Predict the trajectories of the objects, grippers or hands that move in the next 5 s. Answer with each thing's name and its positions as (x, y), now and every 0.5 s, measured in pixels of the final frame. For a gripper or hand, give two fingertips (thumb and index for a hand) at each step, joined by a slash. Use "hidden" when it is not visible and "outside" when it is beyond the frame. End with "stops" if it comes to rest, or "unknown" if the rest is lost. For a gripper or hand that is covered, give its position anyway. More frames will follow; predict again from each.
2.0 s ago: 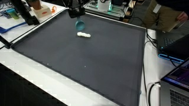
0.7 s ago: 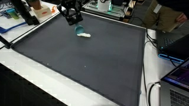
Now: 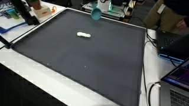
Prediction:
teal scoop with black grip block: (95, 10) (95, 10) (100, 9) (115, 7) (168, 16) hidden hidden (183, 17) hidden hidden hidden
human hand: (178, 24)/(176, 26) (164, 16)/(162, 19) (113, 1)/(111, 8) (122, 6)/(119, 11) (173, 13)/(172, 18) outside outside outside outside outside outside
gripper: outside (88, 1)/outside (92, 0)/outside outside outside (75, 8)/(88, 8) (81, 10)/(94, 6) (76, 10)/(88, 7) (79, 6)/(91, 8) (83, 6)/(95, 10) (84, 12)/(95, 15)

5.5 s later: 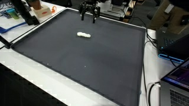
gripper: (83, 21)/(94, 23) (83, 23)/(94, 25) (83, 24)/(93, 27) (83, 25)/(93, 27) (83, 23)/(93, 26) (82, 21)/(93, 24) (83, 23)/(93, 26) (82, 25)/(92, 28) (84, 24)/(94, 27) (86, 23)/(98, 25) (86, 22)/(97, 24)

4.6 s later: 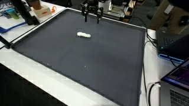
gripper: (87, 22)/(98, 24) (85, 22)/(95, 24) (84, 20)/(92, 24) (87, 18)/(95, 23) (90, 17)/(99, 20) (95, 17)/(104, 20) (98, 16)/(107, 19) (102, 16)/(107, 20) (100, 15)/(107, 19) (96, 12)/(106, 16) (91, 10)/(102, 14)

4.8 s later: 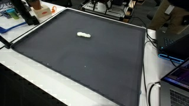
gripper: (94, 11)/(105, 14) (90, 10)/(101, 14) (88, 12)/(99, 15) (91, 13)/(101, 15) (91, 13)/(101, 15) (90, 13)/(100, 16) (87, 15)/(96, 18) (88, 15)/(98, 18) (86, 12)/(96, 15) (85, 13)/(96, 17) (85, 19)/(95, 23)

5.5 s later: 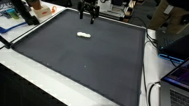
gripper: (81, 19)/(91, 24) (65, 5)/(76, 10) (66, 6)/(77, 11) (68, 9)/(78, 15) (72, 17)/(82, 23) (73, 18)/(82, 24) (75, 26)/(83, 31) (77, 28)/(84, 34) (77, 28)/(85, 33) (76, 24)/(85, 29) (84, 3)/(98, 7)

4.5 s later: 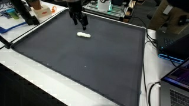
teal scoop with black grip block: (184, 20) (183, 20) (182, 21) (182, 22) (181, 20) (172, 16) (151, 9) (136, 6) (121, 3) (114, 1) hidden
human hand: outside outside outside outside (187, 19)/(185, 23) (176, 13)/(174, 18) (155, 8)/(150, 12) (139, 5)/(135, 9) (124, 2)/(121, 6) (114, 1)/(111, 4) (110, 0)/(107, 3)
gripper: (76, 25)/(84, 30) (83, 4)/(97, 8) outside/(101, 3) (89, 4)/(101, 7) (95, 9)/(107, 12) (97, 8)/(108, 12) (99, 7)/(111, 9) outside outside outside outside

